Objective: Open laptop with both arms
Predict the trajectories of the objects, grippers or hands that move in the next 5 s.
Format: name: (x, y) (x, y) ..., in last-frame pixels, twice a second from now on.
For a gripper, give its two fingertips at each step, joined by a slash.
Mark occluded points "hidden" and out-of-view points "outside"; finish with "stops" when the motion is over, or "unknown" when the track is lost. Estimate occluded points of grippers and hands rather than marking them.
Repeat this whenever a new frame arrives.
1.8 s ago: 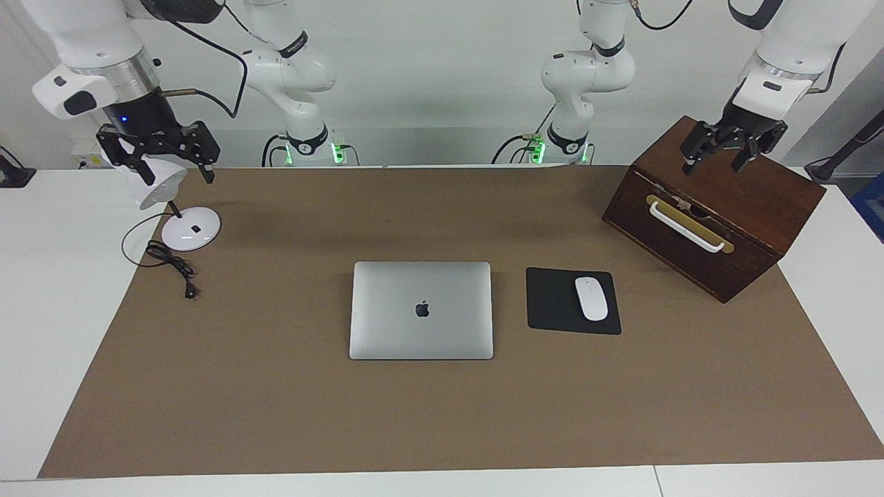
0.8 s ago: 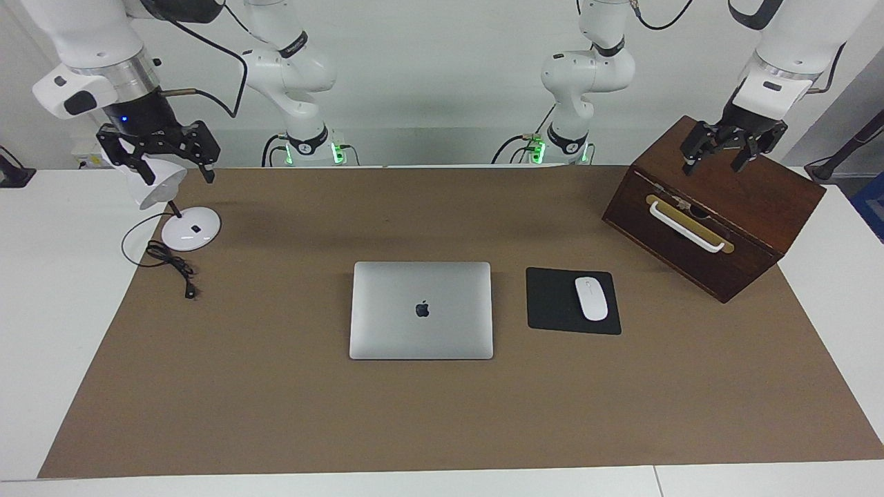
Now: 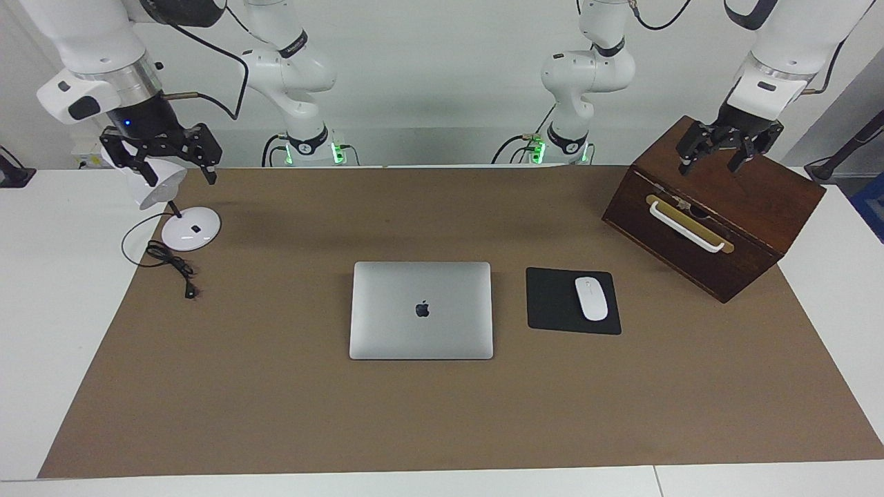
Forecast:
robot's left gripper: (686, 171)/(731, 168) (696, 177)/(714, 175) (695, 186)/(696, 186) (648, 199)/(648, 199) (599, 206)/(600, 206) (566, 218)/(566, 218) (540, 236)/(541, 236) (520, 255)/(520, 255) (508, 260)/(509, 261) (492, 268)/(492, 268) (490, 271)/(490, 271)
robot's right gripper: (155, 183)/(210, 181) (157, 184)/(212, 182) (158, 184)/(212, 182) (173, 193)/(224, 193) (237, 217)/(279, 221) (280, 264)/(315, 269) (330, 292)/(359, 295) (400, 291)/(420, 296) (413, 288)/(429, 292) (432, 271)/(444, 279) (443, 261)/(455, 272)

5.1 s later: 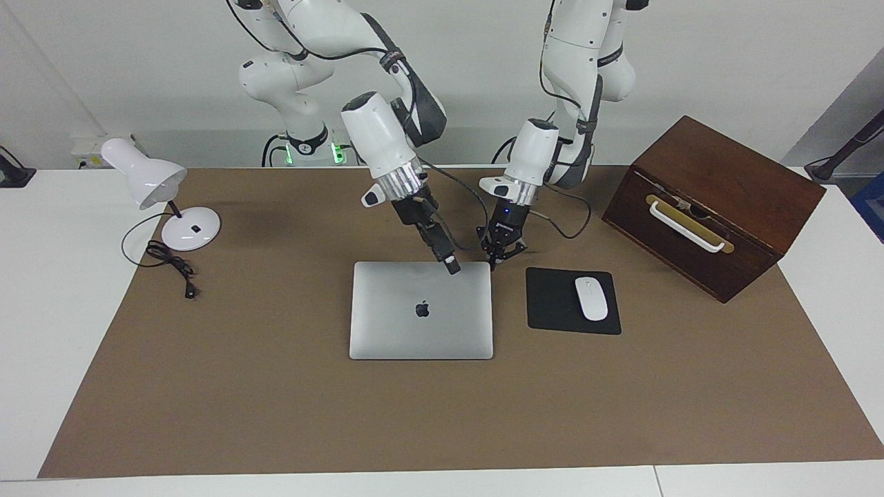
robot's left gripper: (490, 272)/(490, 272) (473, 266)/(473, 266) (472, 268)/(472, 269) (471, 273)/(471, 273) (471, 274)/(471, 274) (472, 276)/(472, 276) (476, 279)/(476, 279) stops
robot's right gripper: (443, 261)/(455, 272) (445, 268)/(456, 278) (446, 266)/(457, 275) (438, 254)/(448, 263) (431, 251)/(440, 260) (423, 254)/(434, 263) (418, 256)/(429, 265) (411, 260)/(422, 269) (411, 262)/(423, 271) (415, 267)/(426, 277) (417, 273)/(428, 285)

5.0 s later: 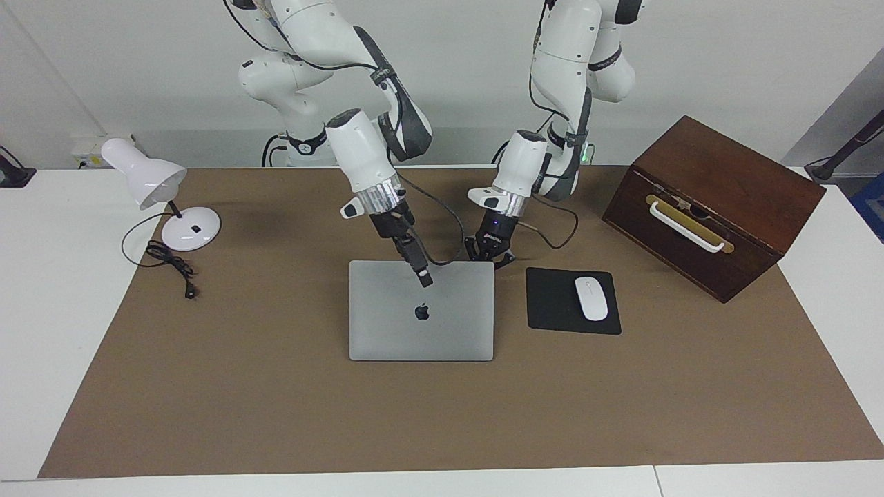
robot's left gripper: (477, 283)/(478, 283) (477, 283)/(478, 283) (477, 283)/(478, 283) (477, 283)/(478, 283) (477, 283)/(478, 283) (477, 283)/(478, 283) (477, 283)/(478, 283) (477, 283)/(477, 283) (474, 286)/(474, 286) (479, 278)/(480, 278) (491, 265)/(492, 266)
robot's right gripper: (417, 273)/(428, 285) (415, 278)/(426, 293) (410, 286)/(422, 304) (407, 294)/(419, 314) (408, 308)/(420, 329) (411, 320)/(423, 342) (406, 327)/(418, 350) (397, 306)/(412, 333) (348, 253)/(367, 280) (234, 216)/(277, 226) (141, 214)/(202, 211)

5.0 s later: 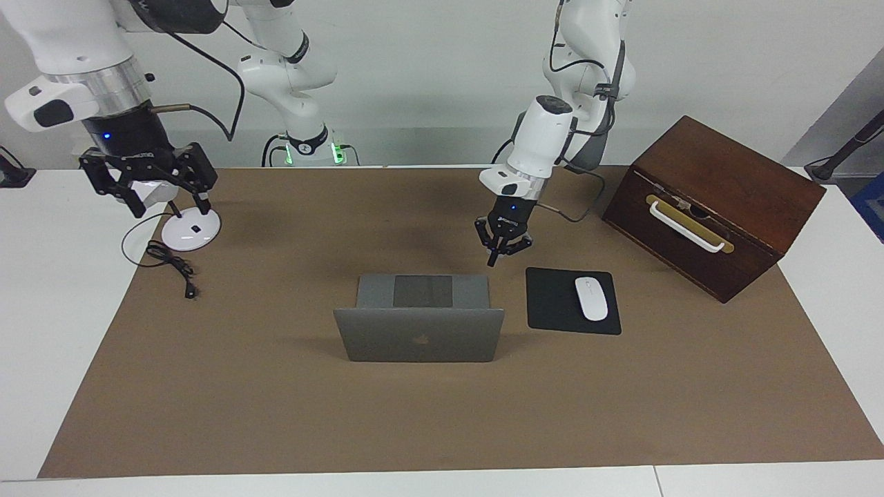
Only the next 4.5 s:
robot's left gripper: (491, 266)/(491, 266) (515, 255)/(515, 255) (572, 228)/(573, 228) (657, 207)/(658, 207) (693, 187)/(718, 188) (690, 178)/(735, 177) (688, 175)/(731, 174) stops
robot's right gripper: (143, 214)/(203, 211) (147, 207)/(205, 203) (168, 190)/(224, 186) (164, 186)/(218, 186) (158, 191)/(211, 191) (152, 195)/(206, 193) stops

